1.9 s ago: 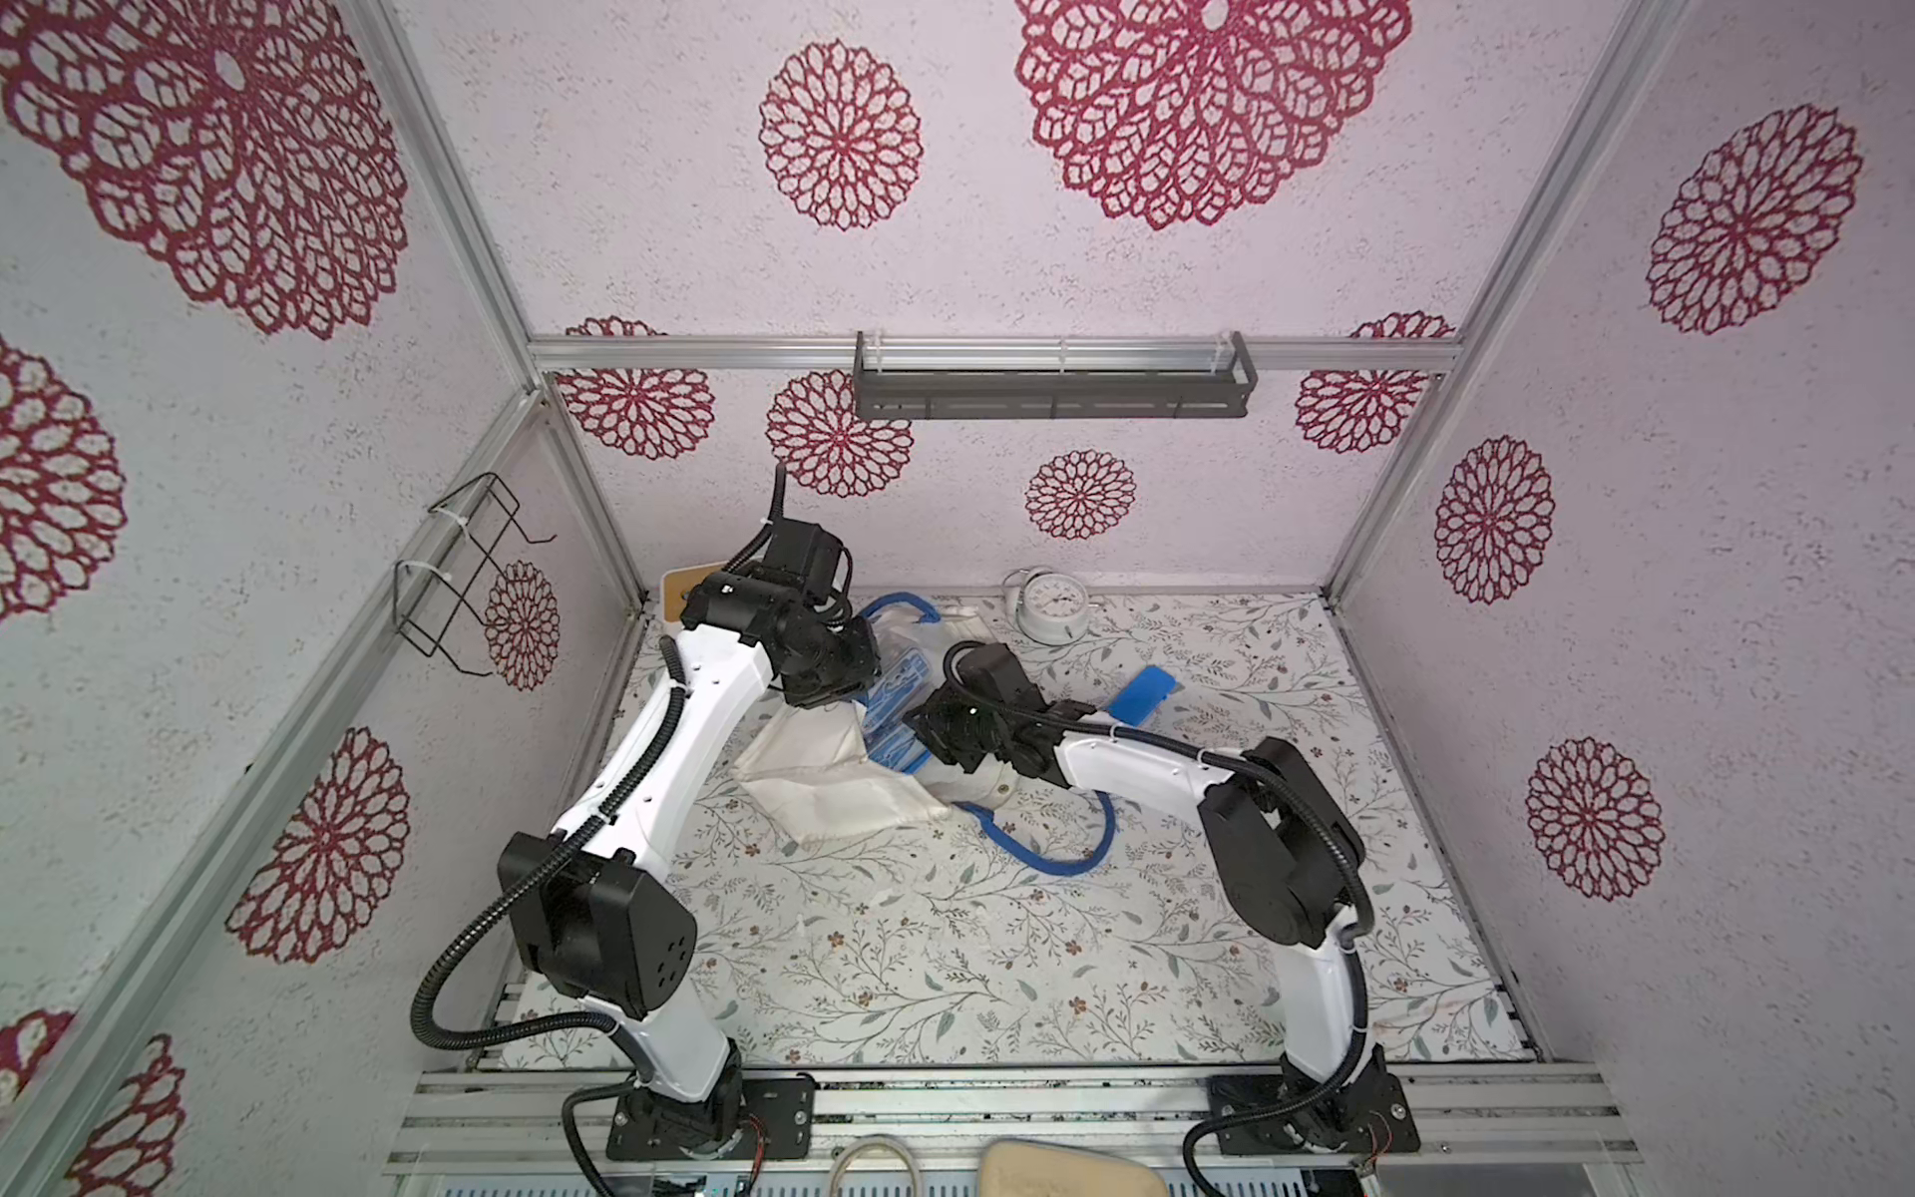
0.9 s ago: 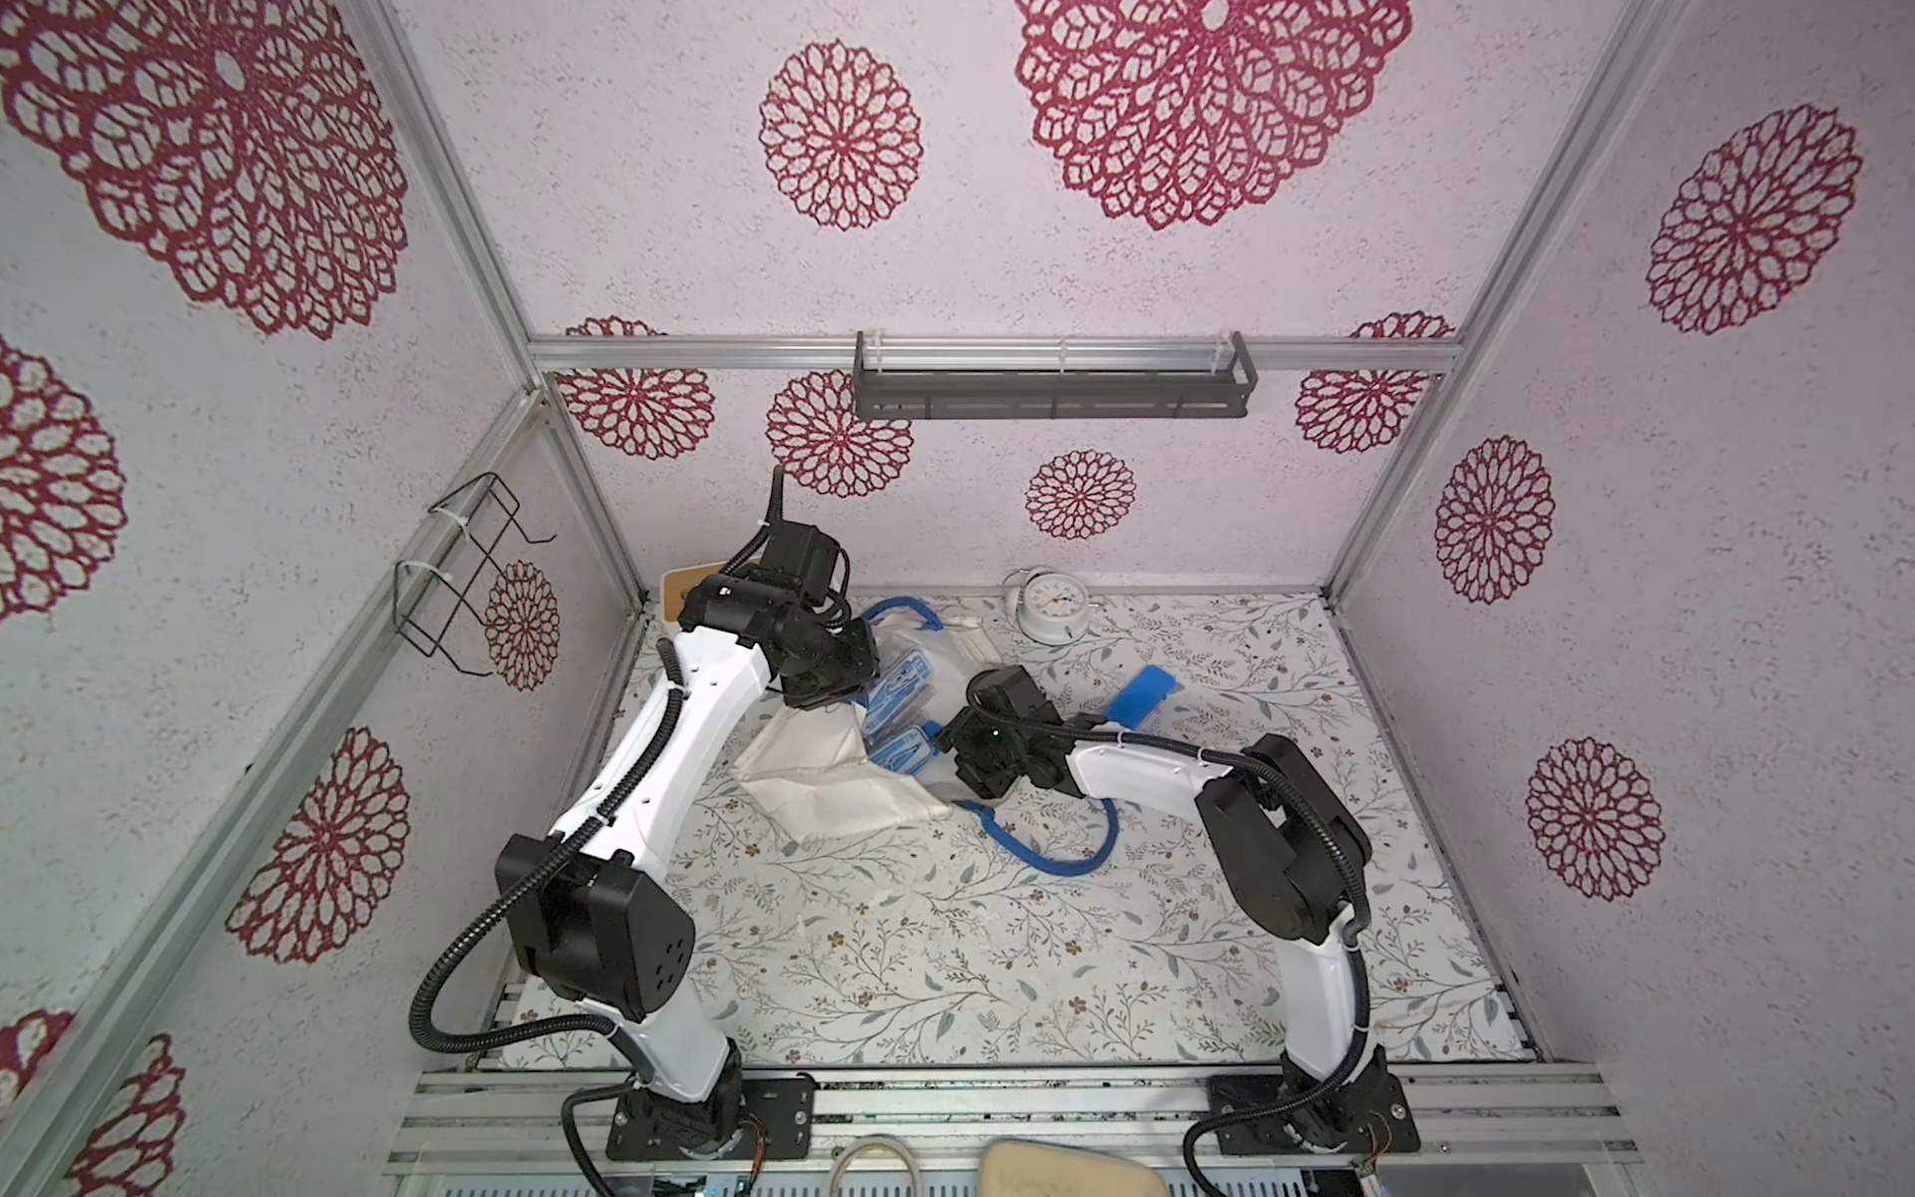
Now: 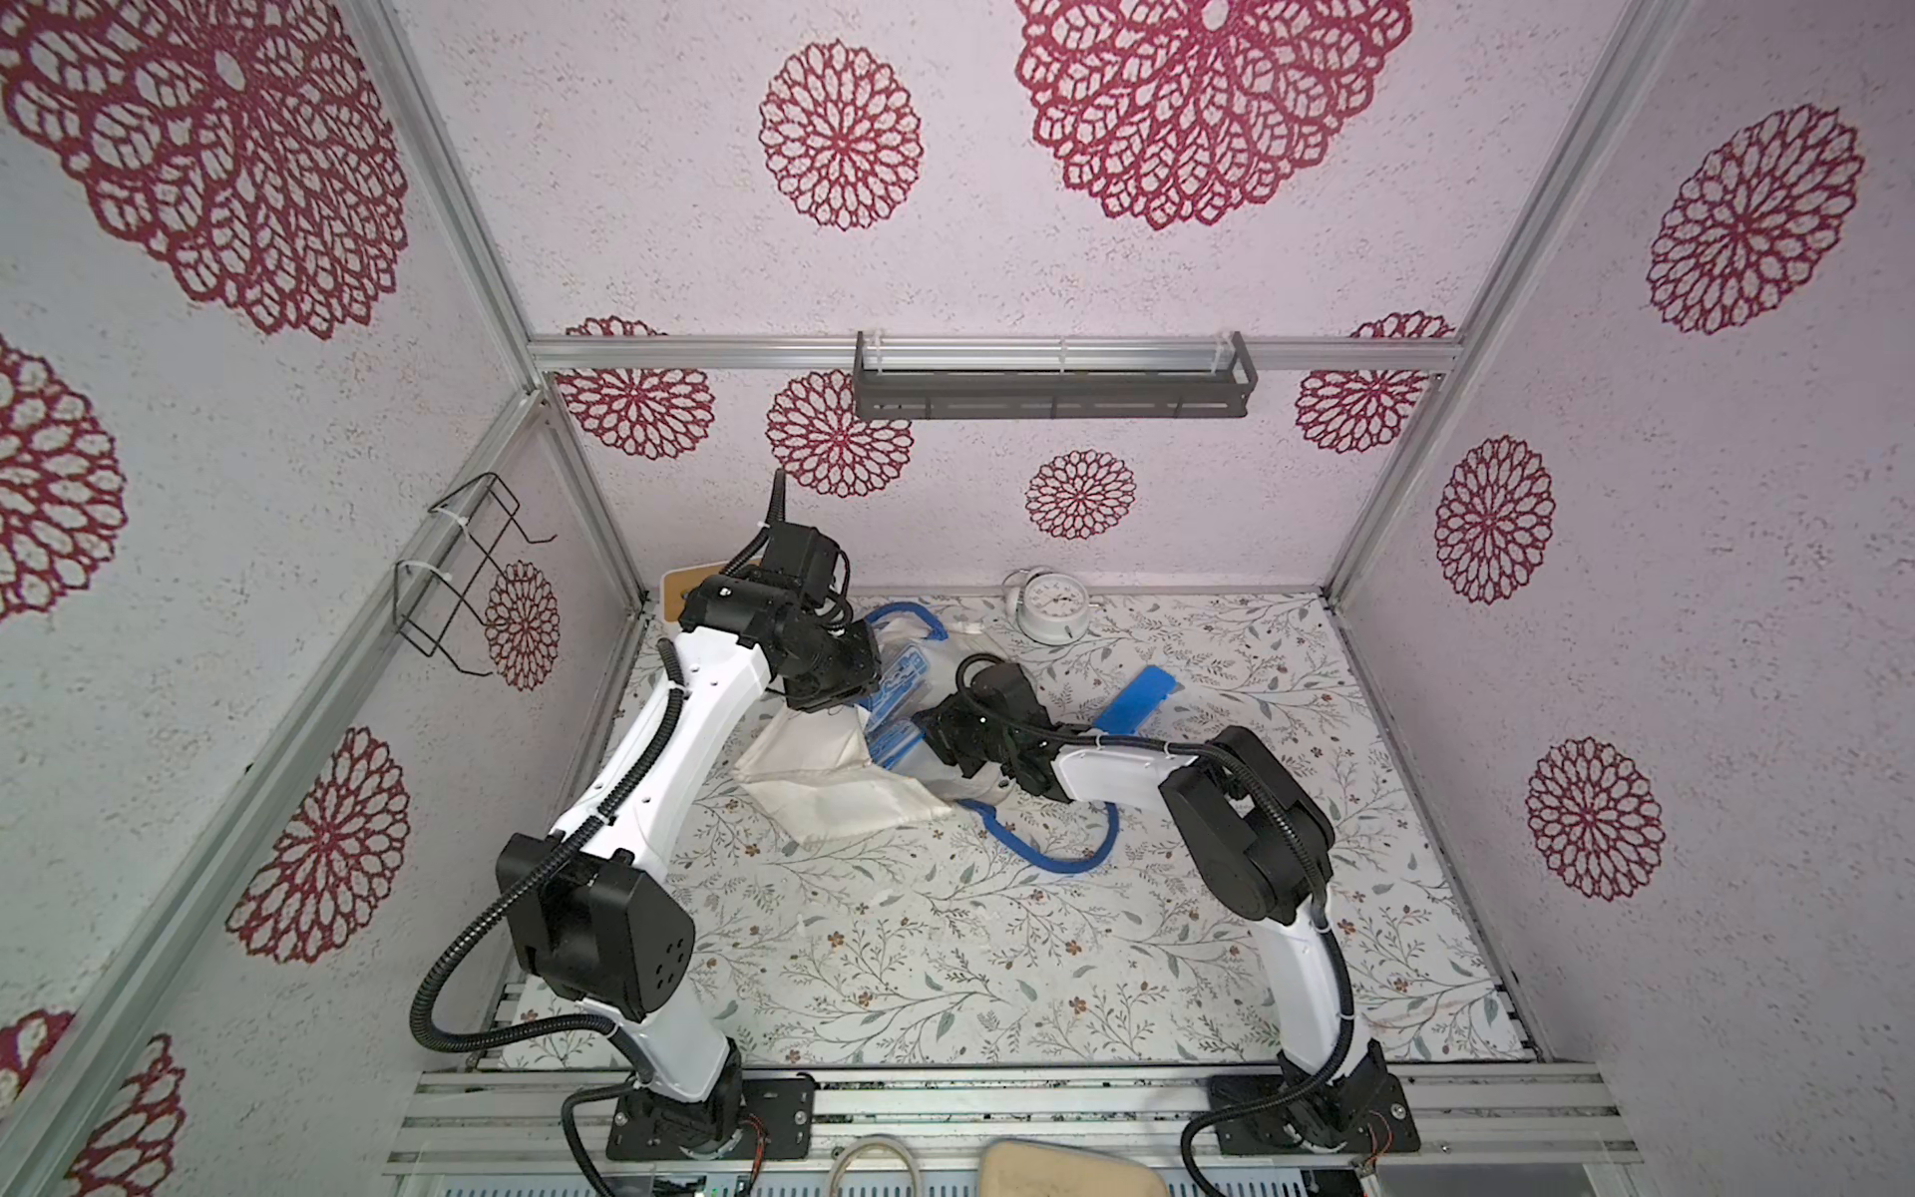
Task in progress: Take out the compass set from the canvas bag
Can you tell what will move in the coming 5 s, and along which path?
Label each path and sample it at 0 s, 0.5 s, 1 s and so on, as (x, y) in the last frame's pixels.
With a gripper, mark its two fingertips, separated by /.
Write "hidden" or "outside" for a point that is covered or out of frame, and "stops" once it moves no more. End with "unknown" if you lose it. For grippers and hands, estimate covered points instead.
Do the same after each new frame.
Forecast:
clear compass case with blue insert: (904, 736) (907, 738) (935, 730) (1079, 708) (1160, 749) stops
robot's left gripper: (872, 689)/(878, 687) (859, 688)/(865, 686) (845, 685)/(850, 683) (823, 680)/(829, 678) (827, 678)/(832, 675) (837, 679)/(843, 677) (849, 682)/(854, 680) (870, 691)/(875, 689) stops
robot's right gripper: (914, 713)/(920, 725) (917, 716)/(921, 724) (959, 684)/(963, 693) (1128, 655)/(1131, 664) (1227, 708)/(1231, 717) (1211, 684)/(1217, 696) (1202, 660)/(1216, 685) (983, 734)/(996, 754) (951, 711)/(964, 739) (957, 733)/(973, 762) (925, 739)/(940, 761)

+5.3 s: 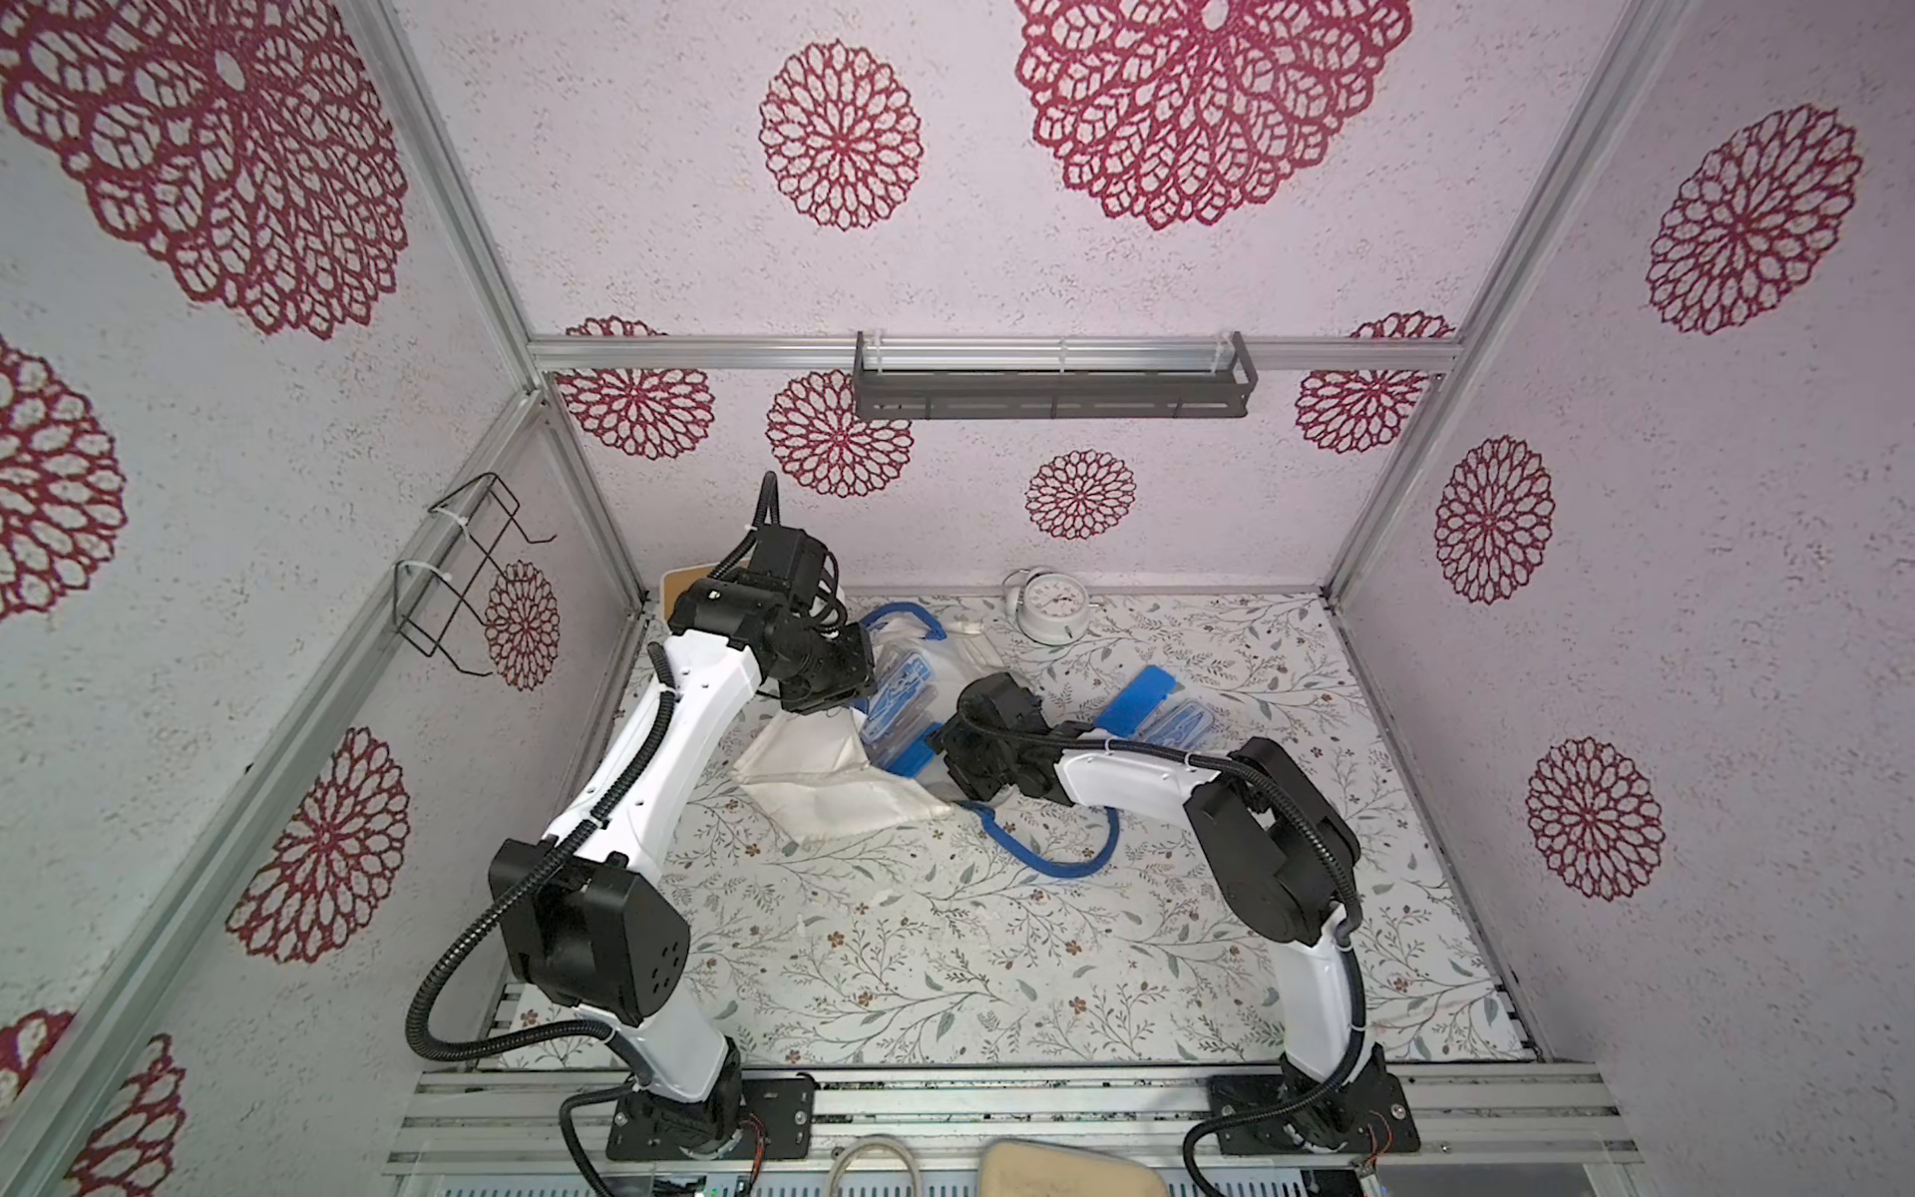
solid blue case: (919, 751) (916, 754) (914, 741) (1000, 739) (1145, 743) (1211, 771) stops
robot's right gripper: (928, 735)/(949, 765) (918, 728)/(932, 749) (922, 730)/(927, 738) (956, 694)/(960, 702) (1170, 666)/(1175, 674) (1236, 765)/(1242, 774) (1232, 731)/(1237, 740) (1242, 699)/(1260, 732) (1049, 692)/(1059, 705) (923, 742)/(937, 758) (936, 709)/(960, 742)

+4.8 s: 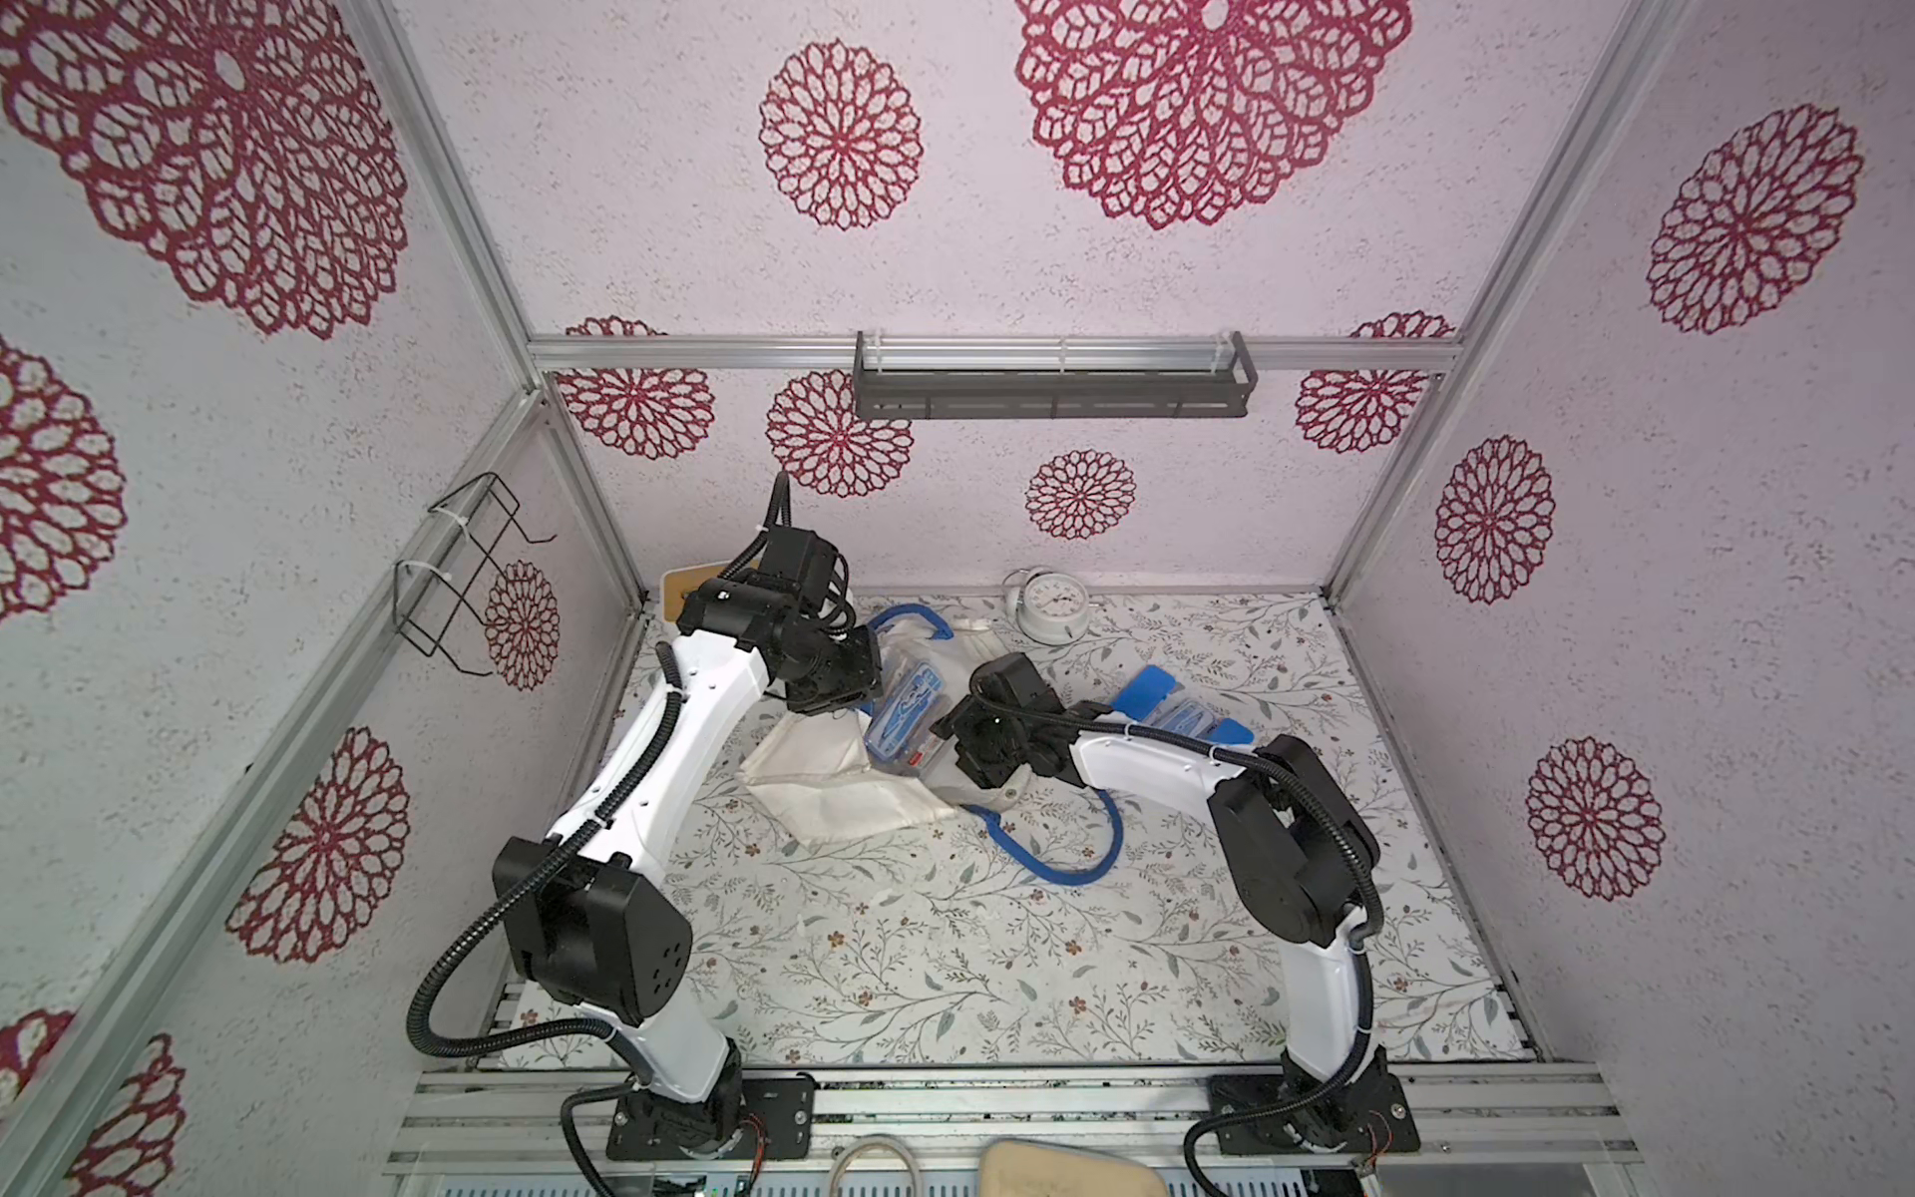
clear case with red label: (925, 745) (925, 748) (918, 748) (912, 739) (935, 728) (1144, 738) (1239, 774) (1251, 799) (1257, 799) (1260, 799) hidden
robot's right gripper: (933, 725)/(956, 757) (937, 722)/(963, 757) (914, 722)/(925, 741) (920, 717)/(925, 726) (952, 690)/(957, 698) (1158, 664)/(1162, 673) (1262, 765)/(1270, 774) (1260, 778)/(1270, 791) (1273, 730)/(1297, 766) (1034, 714)/(1050, 732) (940, 714)/(955, 735)

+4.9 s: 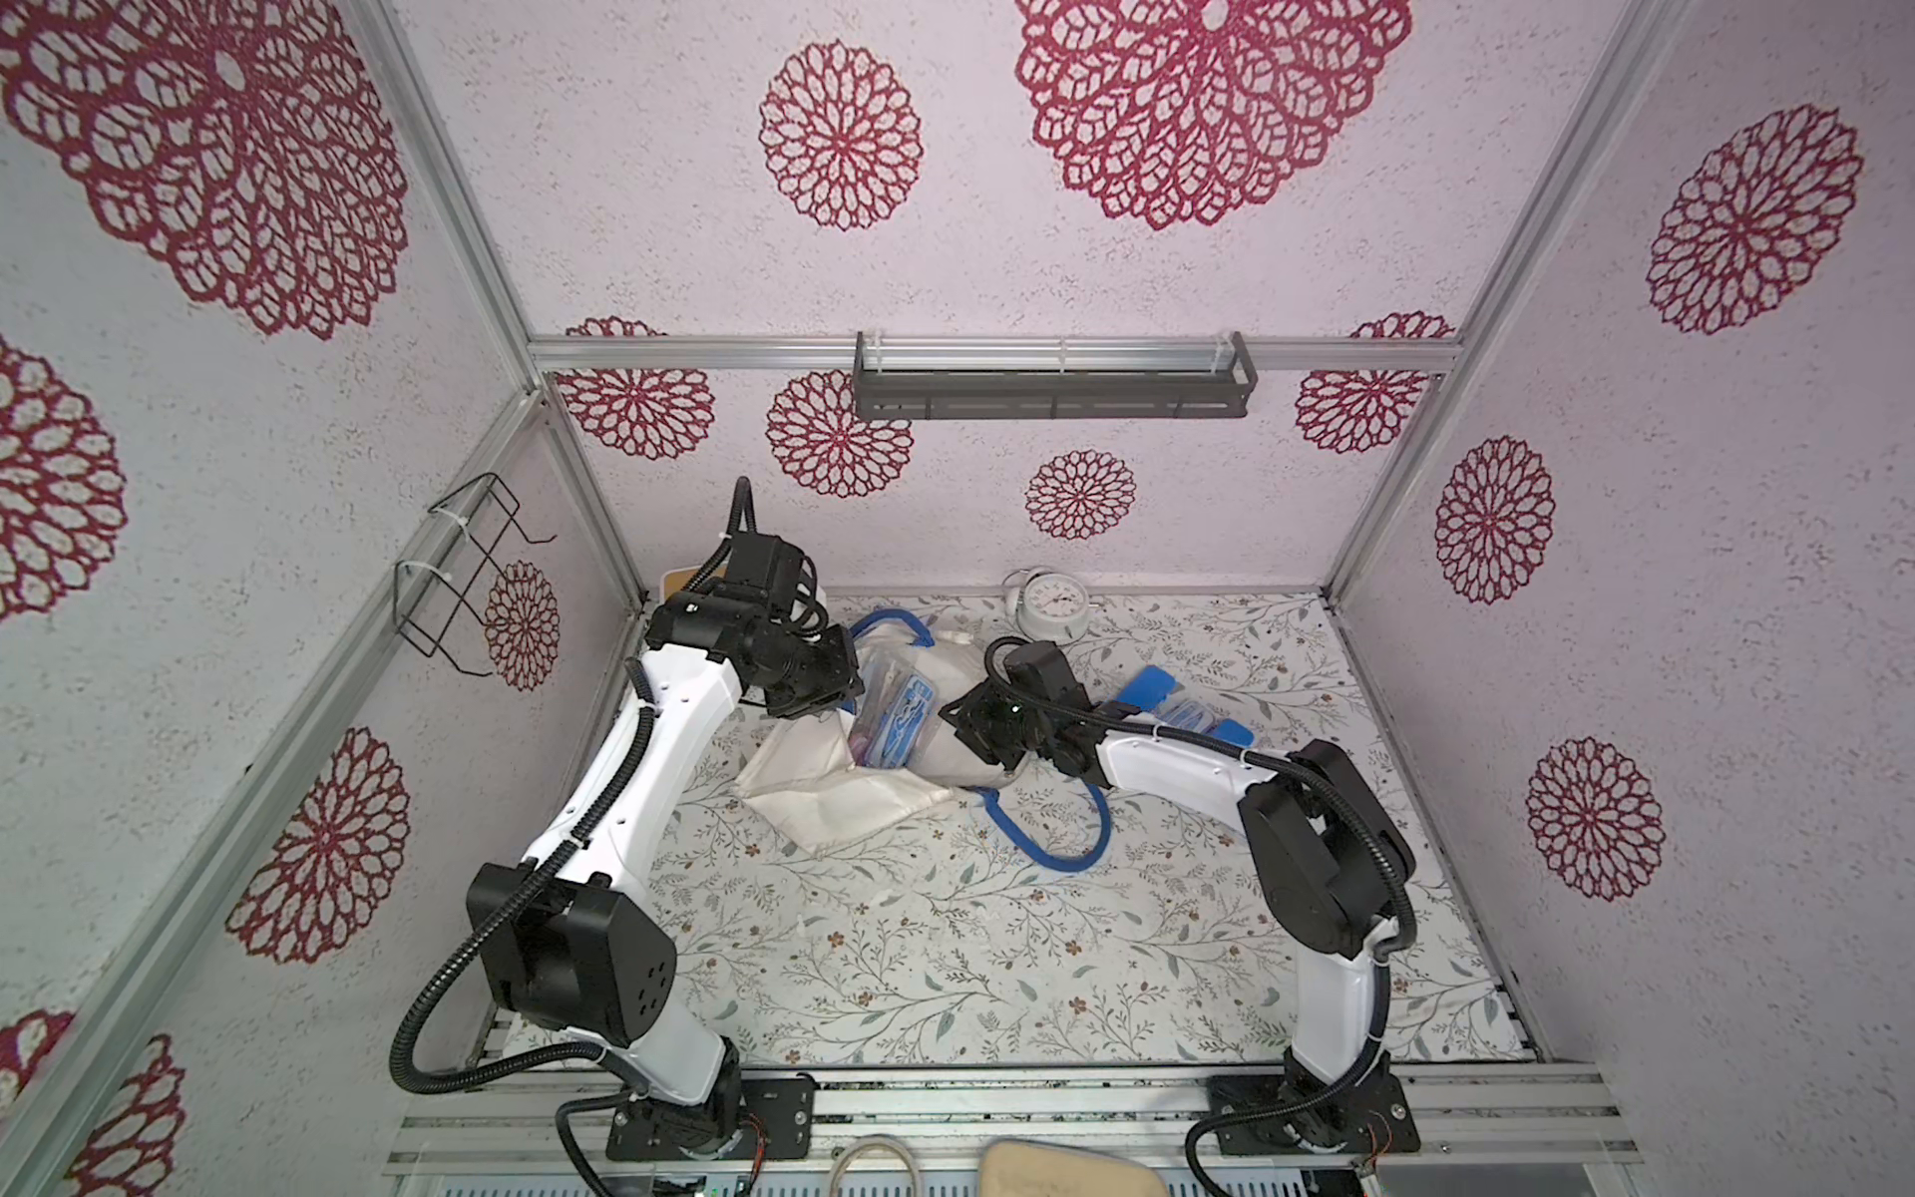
blue-backed compass case: (901, 721) (895, 721) (900, 719) (914, 722) (920, 730) (917, 737) (910, 737) (912, 751) (917, 760) stops
robot's left gripper: (858, 691)/(863, 688) (864, 694)/(869, 691) (871, 691)/(876, 689) (899, 684)/(904, 682) (902, 701)/(908, 699) (902, 708)/(908, 706) (901, 719)/(907, 717) (879, 720)/(885, 718) (874, 725)/(879, 723) (892, 725)/(897, 723) (916, 725)/(921, 724)
robot's right gripper: (942, 709)/(955, 727) (942, 722)/(959, 745) (898, 747)/(911, 760) (858, 794)/(880, 810) (930, 731)/(952, 758) (924, 727)/(949, 760) (914, 724)/(930, 747) (924, 730)/(926, 735) (935, 694)/(940, 703) (910, 718)/(939, 751) (902, 734)/(930, 761)

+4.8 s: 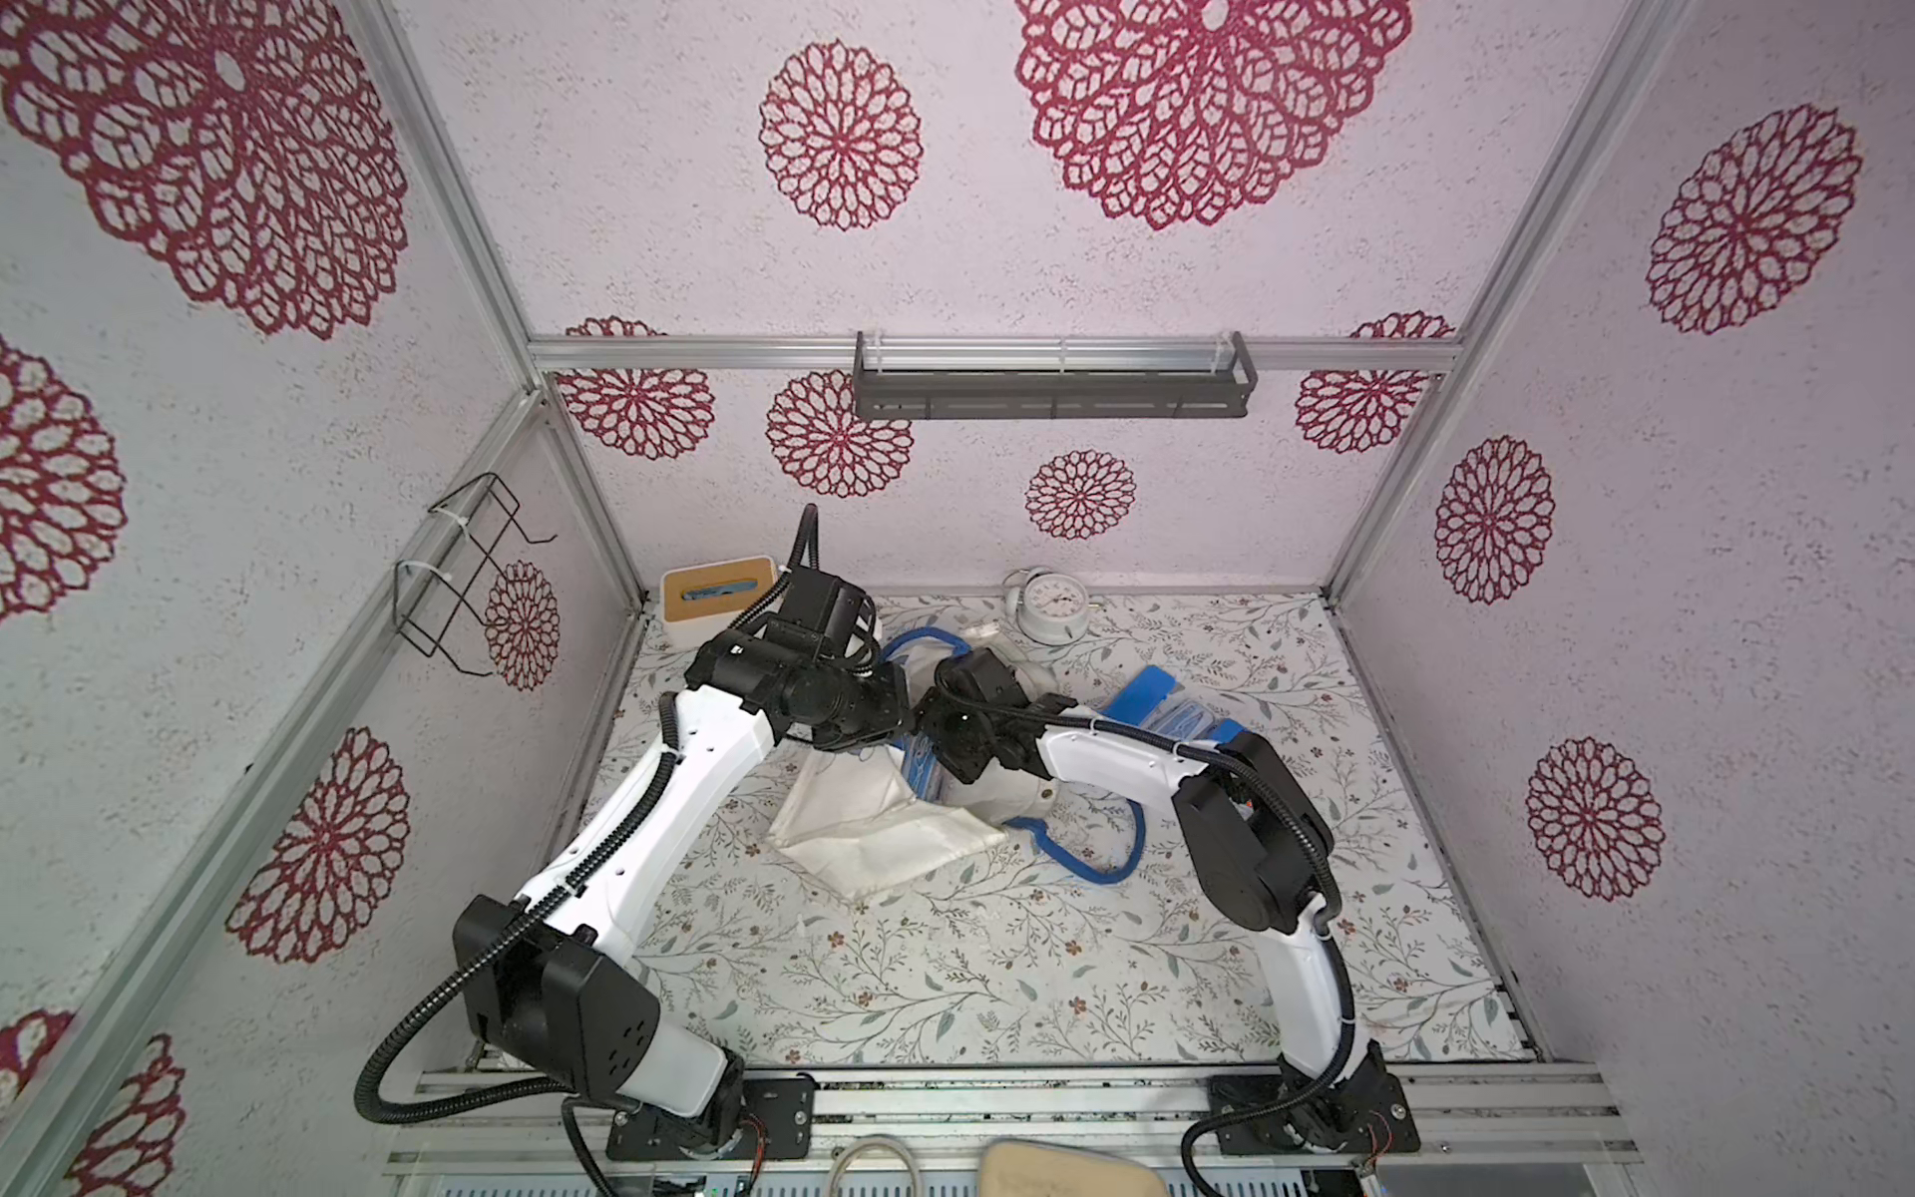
blue-backed compass case: (922, 760) (934, 760) (950, 750) (969, 739) (1090, 745) (1263, 758) (1305, 815) (1317, 838) (1297, 824) (1284, 819) (1277, 817)
robot's left gripper: (908, 725)/(914, 723) (913, 723)/(918, 721) (896, 716)/(902, 714) (884, 721)/(890, 719) stops
robot's right gripper: (900, 720)/(934, 753) (915, 752)/(929, 766) (938, 753)/(945, 760) (959, 726)/(965, 733) (1056, 681)/(1061, 689) (1257, 747)/(1263, 757) (1311, 802)/(1318, 812) (1326, 826)/(1333, 836) (1299, 807)/(1306, 816) (1272, 776)/(1300, 811) (1209, 716)/(1240, 750)

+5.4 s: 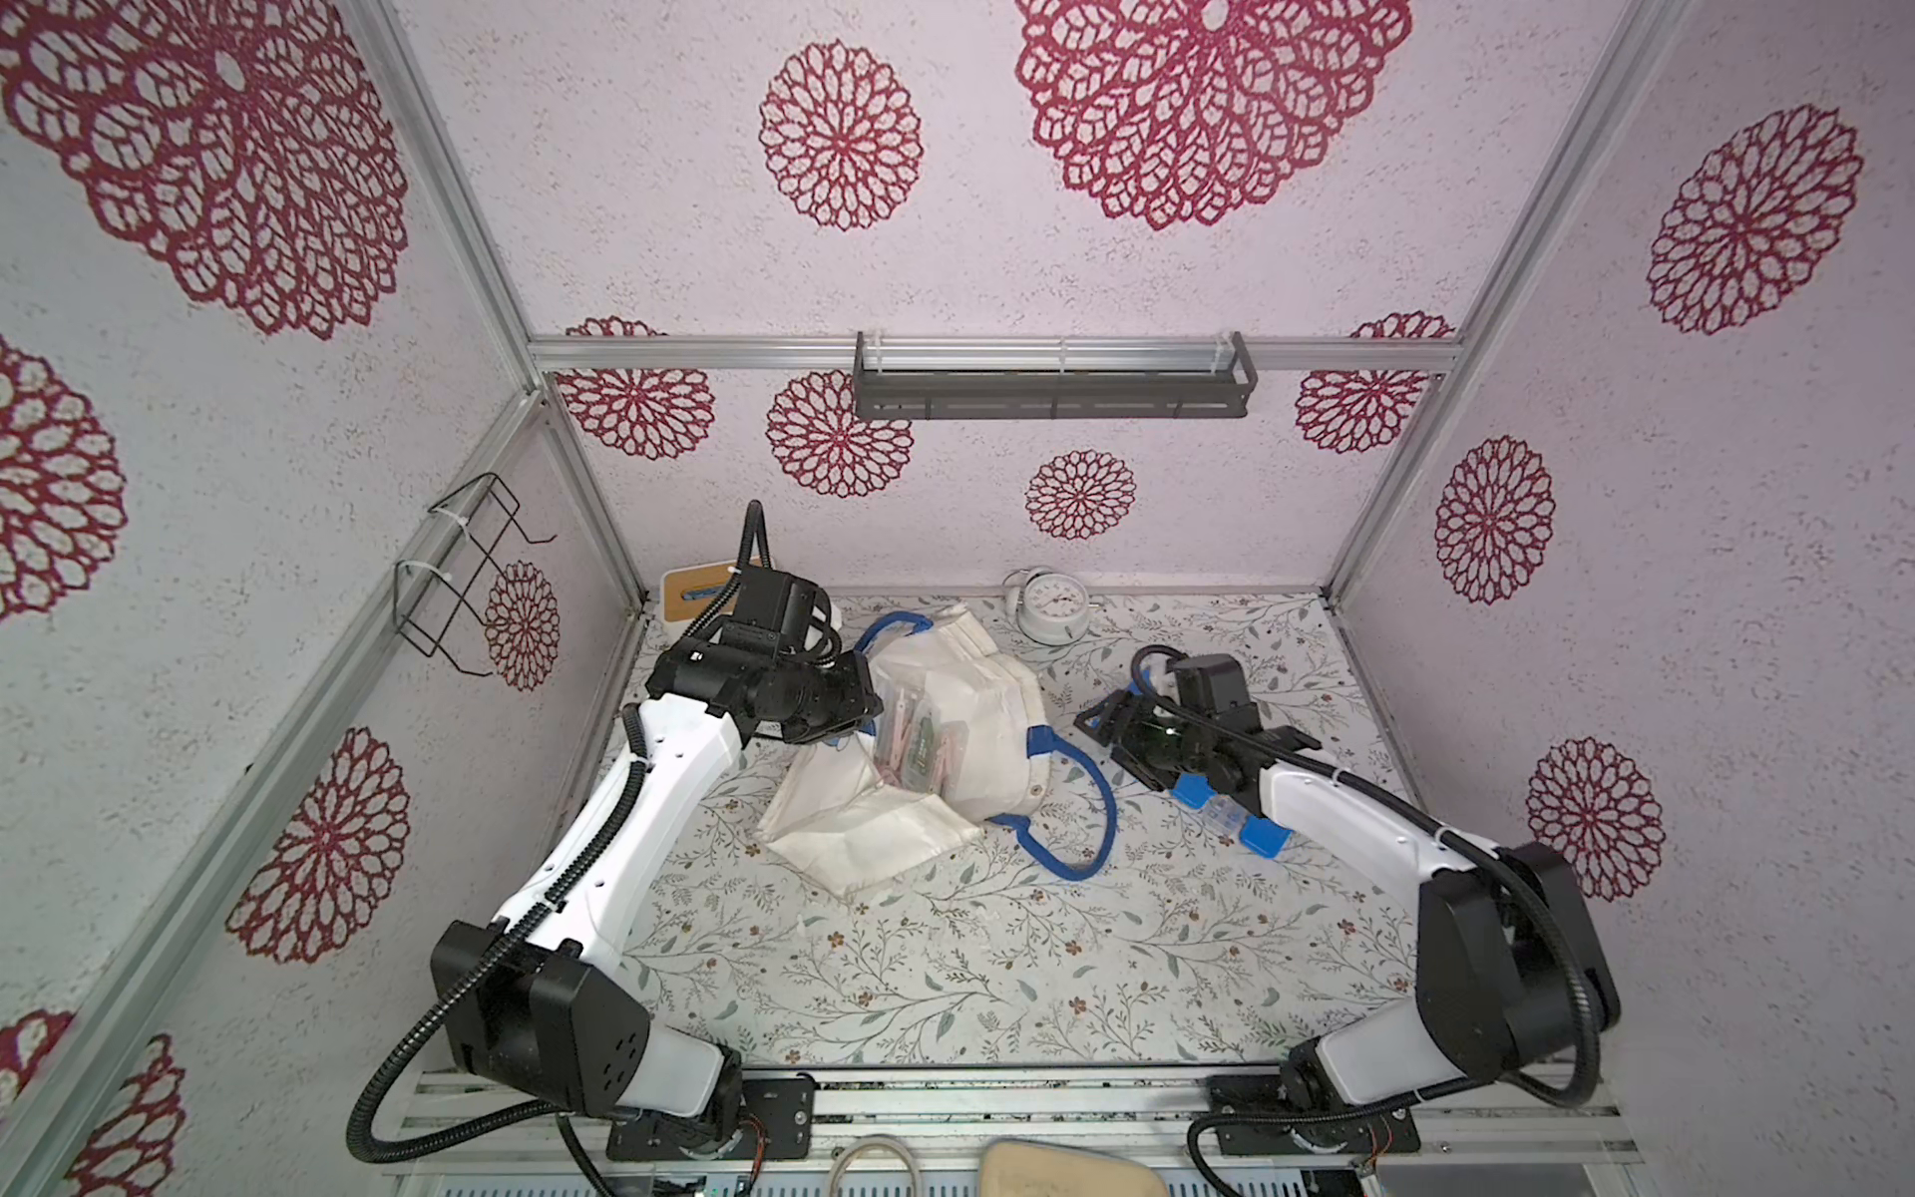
robot's left gripper: (877, 709)/(882, 707) (867, 715)/(883, 709) (769, 758)/(839, 728) (793, 815)/(849, 759) (822, 801)/(864, 739) (852, 789)/(860, 778) (857, 794)/(860, 792) (866, 799)/(869, 796) (872, 802)/(875, 800) stops
robot's right gripper: (1078, 721)/(1110, 751) (1023, 743)/(1031, 751) (995, 744)/(998, 746) (987, 751)/(990, 754) (991, 759)/(993, 761) (990, 762)/(993, 764) (990, 761)/(994, 765) (989, 758)/(1003, 770) (992, 749)/(1015, 768) (1005, 735)/(1037, 764) (1027, 724)/(1050, 742)

